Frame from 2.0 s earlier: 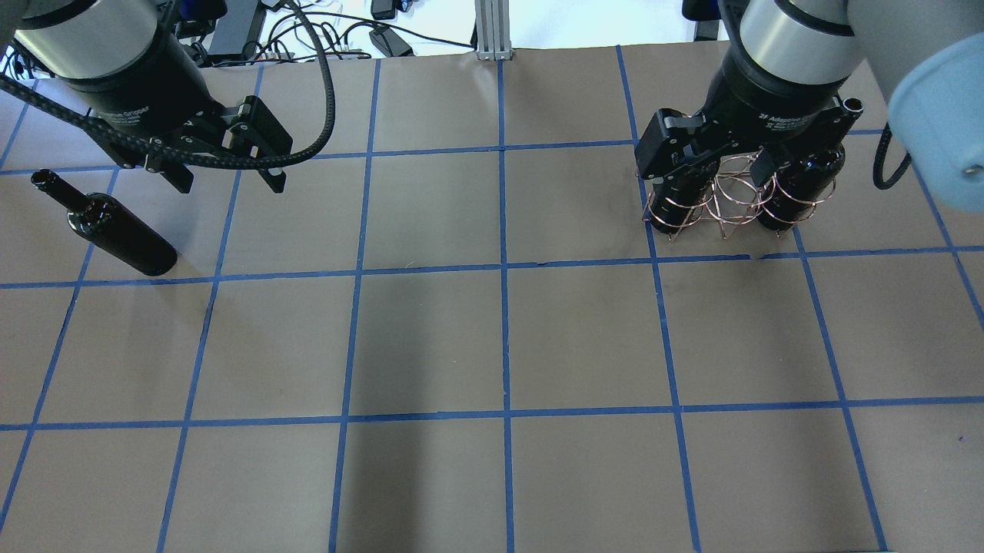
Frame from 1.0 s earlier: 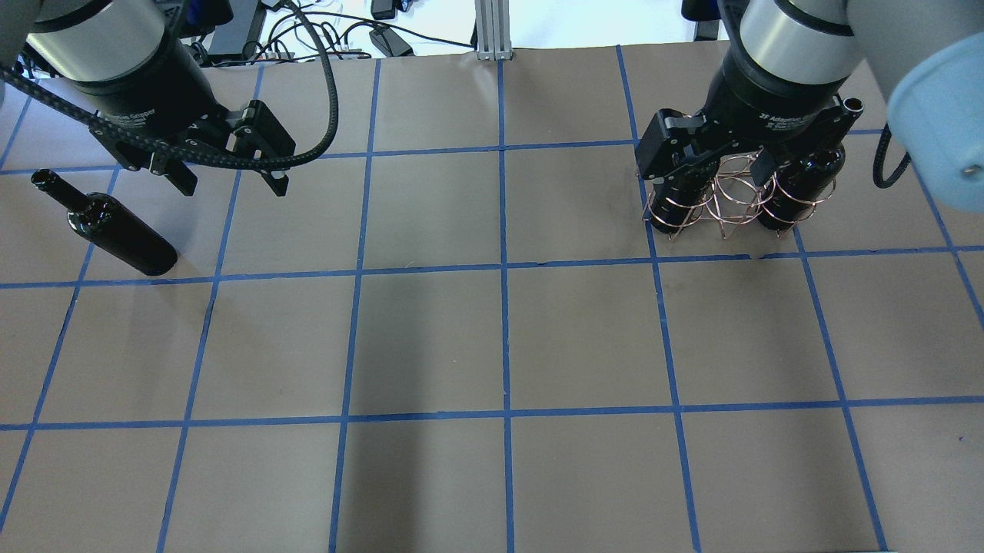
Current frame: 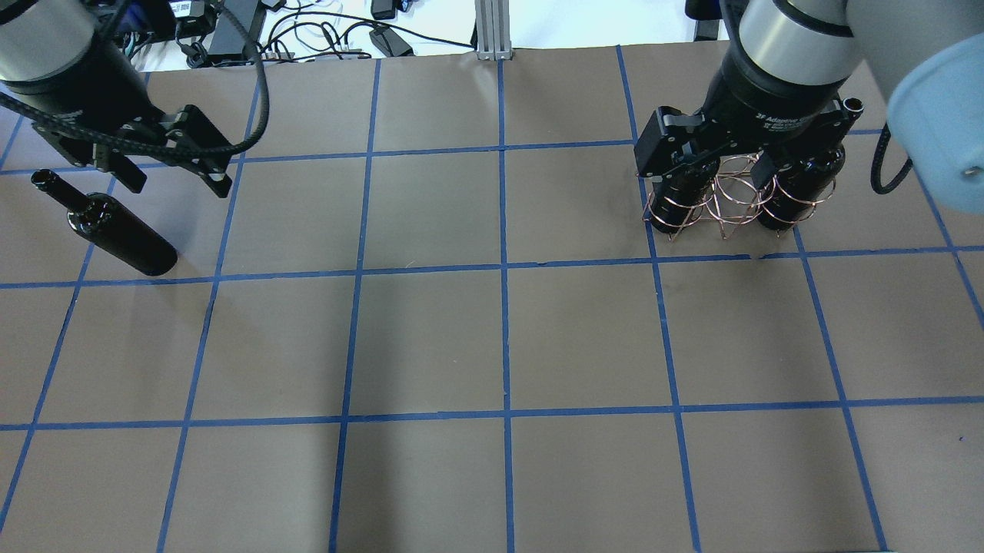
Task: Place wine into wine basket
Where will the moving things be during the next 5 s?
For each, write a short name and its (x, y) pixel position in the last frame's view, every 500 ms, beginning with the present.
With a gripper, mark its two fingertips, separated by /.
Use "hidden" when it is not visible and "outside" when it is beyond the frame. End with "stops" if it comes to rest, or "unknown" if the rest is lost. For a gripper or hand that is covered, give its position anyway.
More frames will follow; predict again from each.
dark wine bottle: (117, 230) (117, 230) (117, 230) (117, 230) (117, 230) (117, 230) (118, 230) (118, 229) (138, 209) (206, 191) (308, 209)
robot's left gripper: (143, 187)/(222, 190) (20, 176)/(93, 181) outside/(47, 174) (1, 168)/(63, 169) (27, 183)/(86, 180) (42, 199)/(93, 196) (48, 201)/(92, 199) (60, 203)/(81, 203) (71, 185)/(92, 185) (145, 151)/(168, 152) (280, 173)/(304, 174)

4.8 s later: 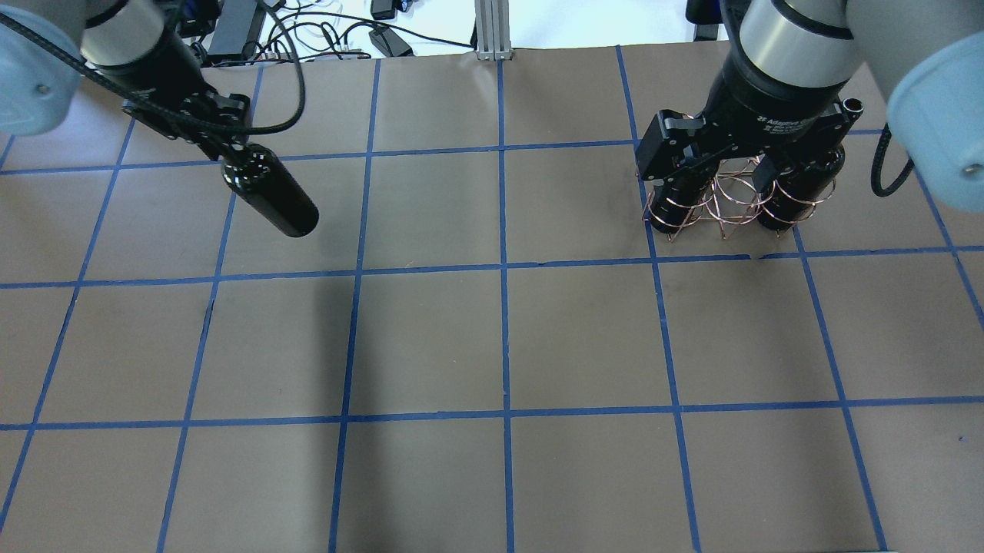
dark wine bottle: (266, 186) (366, 243) (409, 294) (411, 327) (413, 339) (415, 343) stops
robot's left gripper: (223, 156)/(247, 158) (347, 207)/(371, 209) (380, 269)/(404, 271) (379, 301)/(403, 303) (383, 310)/(406, 312) (385, 313)/(409, 316) (381, 313)/(411, 317) (343, 262)/(417, 268) (221, 174)/(302, 175) (148, 161)/(231, 160) (142, 162)/(226, 161)
robot's right gripper: (662, 192)/(753, 184) (663, 192)/(754, 184) (663, 191)/(754, 183) (663, 192)/(754, 184) (663, 192)/(753, 185) (663, 193)/(753, 185) (663, 193)/(753, 185) (661, 194)/(752, 186) (648, 192)/(737, 186) (555, 213)/(641, 211) (418, 252)/(497, 250)

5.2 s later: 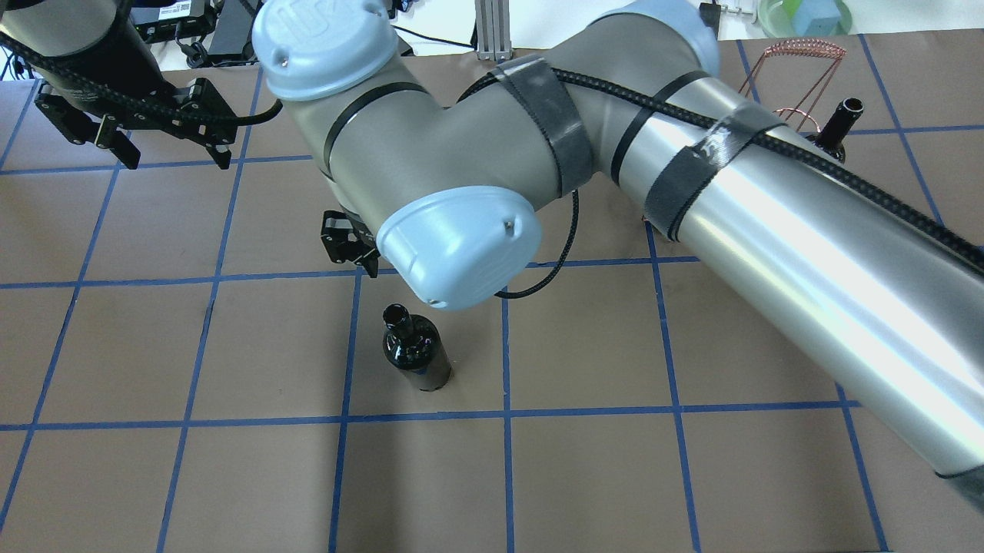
dark wine bottle: (415, 349) (415, 349) (415, 349) (415, 349) (419, 347) (486, 308) (554, 269) (688, 230) (761, 182) (770, 136) (765, 129)
robot's left gripper: (140, 162)/(224, 162) (146, 165)/(230, 165) (150, 175)/(233, 175) (151, 179)/(233, 178) (151, 180)/(233, 179) (152, 182)/(234, 181) (154, 185)/(236, 184) (155, 185)/(237, 185) (175, 183)/(256, 181) (212, 186)/(293, 184) (207, 188)/(289, 187)
robot's right gripper: (387, 267)/(464, 267) (383, 295)/(455, 295) (384, 314)/(449, 314) (383, 320)/(438, 321) (395, 324)/(421, 325) (414, 294)/(440, 295) (524, 236)/(552, 237) (707, 183)/(735, 182) (786, 128)/(817, 126) (792, 79)/(821, 76) (789, 73)/(816, 69)

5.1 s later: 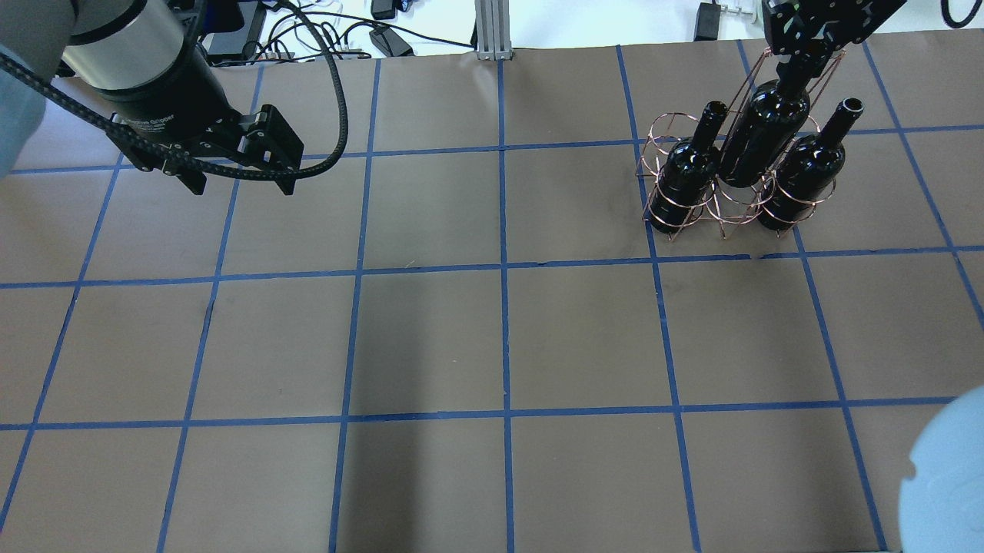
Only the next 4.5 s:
dark wine bottle: (764, 128) (767, 135) (762, 147) (756, 158) (750, 170) (746, 180) stops
robot's right gripper: (788, 73)/(815, 69) (797, 78)/(823, 74) (780, 94)/(804, 90) (766, 115)/(789, 111) (761, 109)/(809, 100) (787, 100)/(872, 83) (749, 150)/(842, 141) (662, 144)/(754, 138) stops

